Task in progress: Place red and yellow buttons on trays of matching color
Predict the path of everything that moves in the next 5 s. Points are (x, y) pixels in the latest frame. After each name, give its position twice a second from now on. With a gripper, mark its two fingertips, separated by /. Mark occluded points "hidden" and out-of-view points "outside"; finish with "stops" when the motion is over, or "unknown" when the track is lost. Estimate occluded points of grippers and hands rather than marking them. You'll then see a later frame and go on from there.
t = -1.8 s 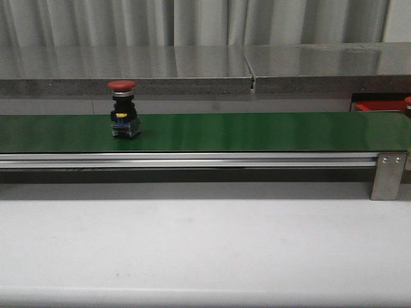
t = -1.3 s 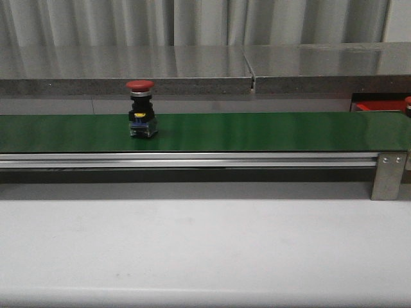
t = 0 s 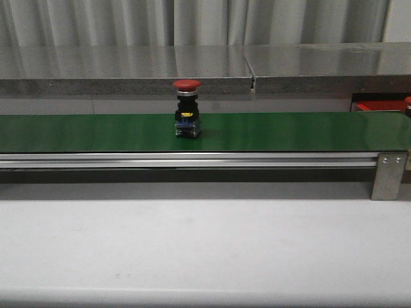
red push button: (187, 109) (205, 109) (221, 108) (238, 108) (256, 108) (275, 107) (294, 107) (311, 107) (322, 106) hidden hidden
robot's right gripper: outside outside outside outside outside outside (347, 37)/(384, 39) (304, 80)/(335, 80) (305, 91)/(323, 91) (397, 61)/outside outside

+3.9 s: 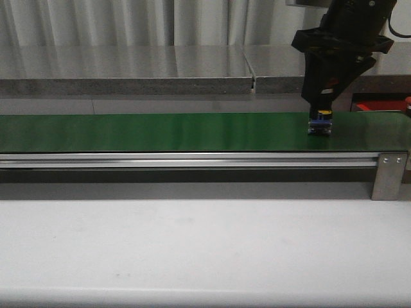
robot's right gripper: (306, 92)/(324, 93) (374, 62)/(394, 63) outside outside outside outside outside outside outside outside outside

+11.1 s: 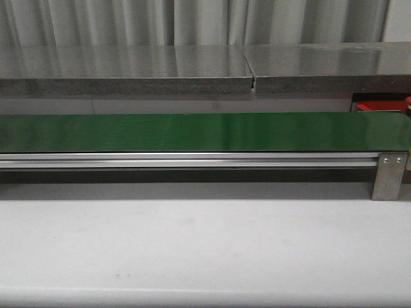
yellow push button: hidden hidden (11, 114) (20, 114) (39, 114) (57, 114) (74, 114) (91, 113) (109, 113) (126, 113) (144, 113)

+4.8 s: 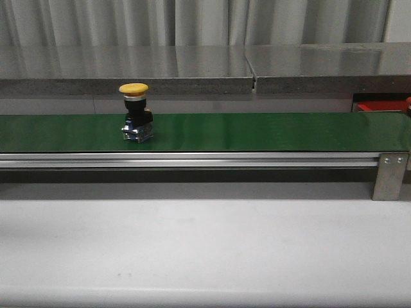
yellow push button: (136, 113) (155, 113) (172, 113) (190, 112) (210, 112) (229, 112) (244, 111) (265, 74) (377, 45) hidden hidden
red push button: hidden hidden (2, 117) (10, 113) (26, 112) (44, 112) (60, 112) (76, 112) (93, 112) (110, 111) (128, 111)
robot's right gripper: outside outside outside outside (270, 11)/(304, 15) (231, 80)/(260, 78) (227, 97)/(244, 94) (238, 59)/(256, 58) (361, 23)/(384, 24) outside outside

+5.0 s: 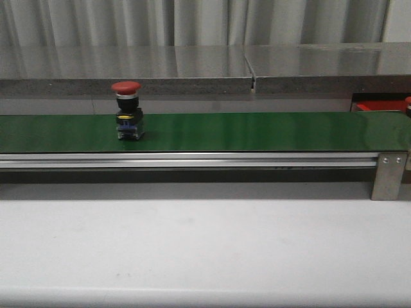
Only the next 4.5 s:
red push button: (128, 111) (148, 111) (166, 111) (183, 110) (201, 110) (219, 110) (236, 110) (255, 110) (272, 109) (283, 102)
robot's right gripper: outside outside outside outside outside outside (333, 34)/(374, 34) (284, 63)/(319, 63) (257, 91)/(287, 91) (264, 89)/(282, 89)

